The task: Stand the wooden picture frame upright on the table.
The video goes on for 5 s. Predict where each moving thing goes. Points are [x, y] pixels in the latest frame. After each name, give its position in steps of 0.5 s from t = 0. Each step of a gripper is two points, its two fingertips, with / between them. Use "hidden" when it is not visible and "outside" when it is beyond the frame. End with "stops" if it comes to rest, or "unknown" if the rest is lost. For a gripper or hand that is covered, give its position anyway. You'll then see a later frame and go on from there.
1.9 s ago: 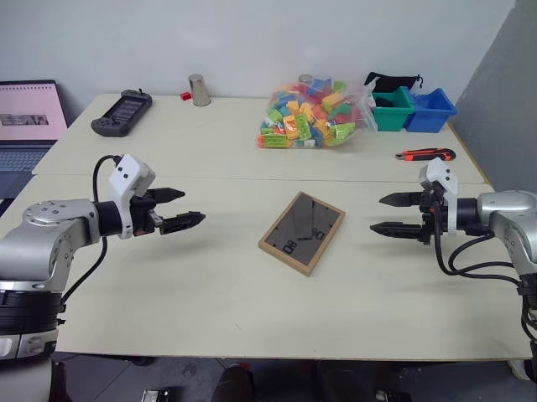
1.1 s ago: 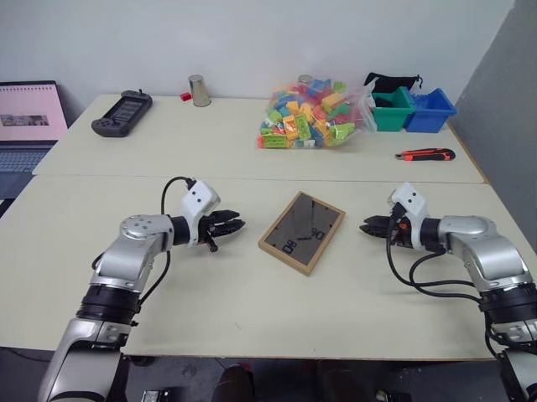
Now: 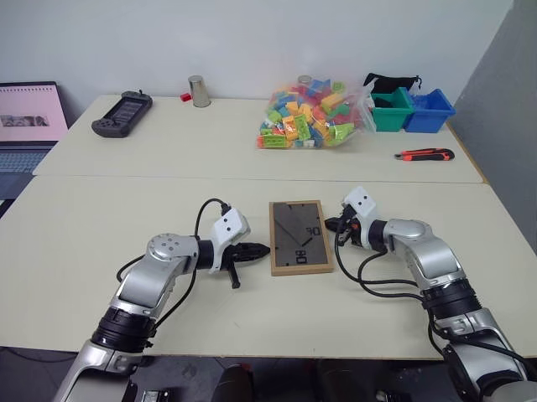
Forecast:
wooden picture frame: [300, 237] [287, 239] [271, 241] [256, 244] [256, 243] stops
left gripper: [270, 250]/[268, 249] [257, 248]/[255, 246] [243, 245]/[241, 243] [230, 240]/[228, 239] [229, 242]/[228, 241] [230, 244]/[228, 243] [211, 237]/[209, 234] [209, 241]/[201, 233] [212, 247]/[205, 243] [218, 247]/[212, 247] [231, 245]/[224, 247]
right gripper: [324, 224]/[325, 222] [314, 228]/[315, 226] [300, 234]/[301, 233] [286, 241]/[288, 240] [287, 236]/[288, 235] [290, 233]/[291, 232] [319, 229]/[321, 226] [326, 238]/[329, 217] [318, 242]/[320, 235] [307, 239]/[308, 237] [298, 239]/[299, 237]

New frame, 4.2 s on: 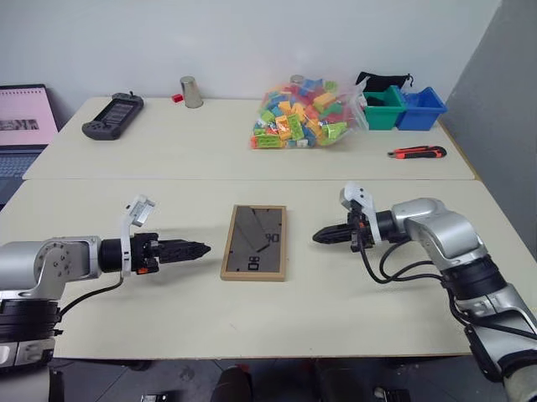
wooden picture frame: [256, 242] [258, 242] [261, 241] [257, 241] [254, 241] [254, 240] [255, 235] [252, 227] [255, 211] [256, 209] [262, 211]
left gripper: [211, 248]/[205, 247] [224, 246]/[217, 247] [236, 244]/[229, 246] [246, 245]/[238, 248] [252, 248]/[244, 252] [254, 248]/[247, 252] [252, 248]/[248, 250] [249, 242]/[247, 244] [253, 229]/[251, 231] [254, 227]/[252, 229] [258, 229]/[255, 231]
right gripper: [312, 239]/[313, 237] [303, 239]/[304, 237] [295, 239]/[295, 237] [286, 239]/[287, 237] [282, 238]/[283, 236] [283, 234]/[284, 232] [290, 229]/[291, 228] [305, 218]/[306, 210] [279, 207]/[281, 183] [252, 212]/[260, 187] [260, 227]/[267, 191]

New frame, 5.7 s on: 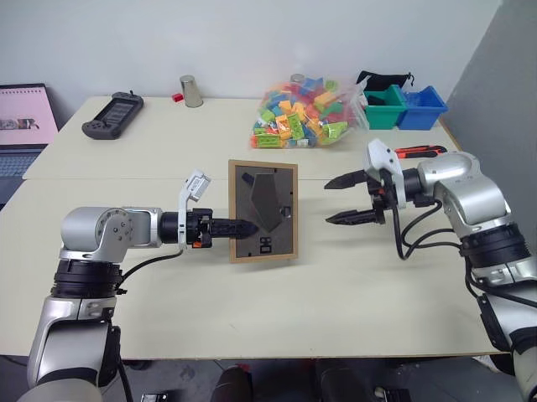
wooden picture frame: [263, 211] [270, 216] [276, 219] [275, 218] [275, 218] [269, 196] [260, 169] [256, 169] [264, 170] [286, 182] [304, 189]
left gripper: [258, 229]/[256, 230] [265, 232]/[262, 233] [271, 234]/[267, 236] [271, 234]/[267, 236] [263, 228]/[255, 233] [237, 214]/[219, 213] [207, 205]/[180, 193] [200, 208]/[169, 197] [209, 207]/[180, 194] stops
right gripper: [326, 220]/[324, 187] [306, 208]/[309, 202] [287, 195]/[293, 218] [284, 196]/[290, 210] [287, 201]/[292, 211] [279, 191]/[288, 190] [264, 174]/[277, 159] [261, 171]/[273, 159] [268, 173]/[280, 161] [293, 193]/[305, 178] [302, 212]/[314, 200]

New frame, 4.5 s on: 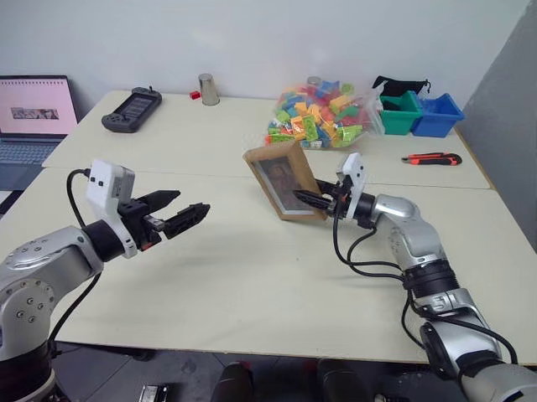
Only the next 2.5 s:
wooden picture frame: [286, 182] [304, 189] [276, 188] [261, 186] stops
left gripper: [211, 206]/[180, 193] [211, 208]/[182, 194] [209, 210]/[180, 196] [209, 212]/[179, 197] [210, 215]/[181, 200] [204, 216]/[175, 202]
right gripper: [293, 193]/[305, 178] [302, 212]/[314, 200] [277, 209]/[287, 199] [261, 211]/[271, 198] [277, 223]/[287, 205] [318, 242]/[328, 219]

